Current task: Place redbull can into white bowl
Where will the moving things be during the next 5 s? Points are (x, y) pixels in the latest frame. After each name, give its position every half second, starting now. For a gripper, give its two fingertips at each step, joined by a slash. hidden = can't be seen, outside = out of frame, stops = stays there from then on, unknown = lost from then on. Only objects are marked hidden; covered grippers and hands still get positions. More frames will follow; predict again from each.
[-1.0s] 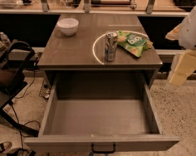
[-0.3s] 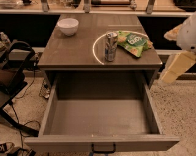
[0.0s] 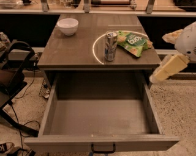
silver Red Bull can: (111, 46) (111, 46) (111, 46) (110, 46) (109, 46) (109, 46) (108, 46) (106, 44) (101, 37) (94, 16) (85, 7)
robot gripper with yellow fingers: (152, 80)/(164, 37) (138, 75)/(156, 42) (127, 62)/(149, 34) (114, 58)/(133, 35) (101, 54)/(118, 37) (92, 52)/(106, 39) (91, 53)/(103, 41) (90, 50)/(100, 40) (85, 43)/(94, 33) (77, 20)/(87, 12) (68, 9)/(78, 3)

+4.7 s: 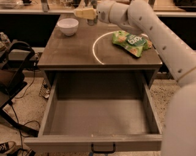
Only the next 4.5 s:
silver Red Bull can: (91, 9) (82, 5) (74, 4) (68, 5) (62, 5) (62, 8) (62, 10) stops
robot gripper with yellow fingers: (75, 12)/(84, 5) (65, 7)/(75, 1) (58, 5)/(69, 1) (53, 5)/(63, 1) (48, 5)/(58, 2) (49, 9)/(58, 4) (50, 12)/(59, 6) (51, 13)/(61, 7) (51, 13)/(62, 7) (51, 13)/(63, 6)

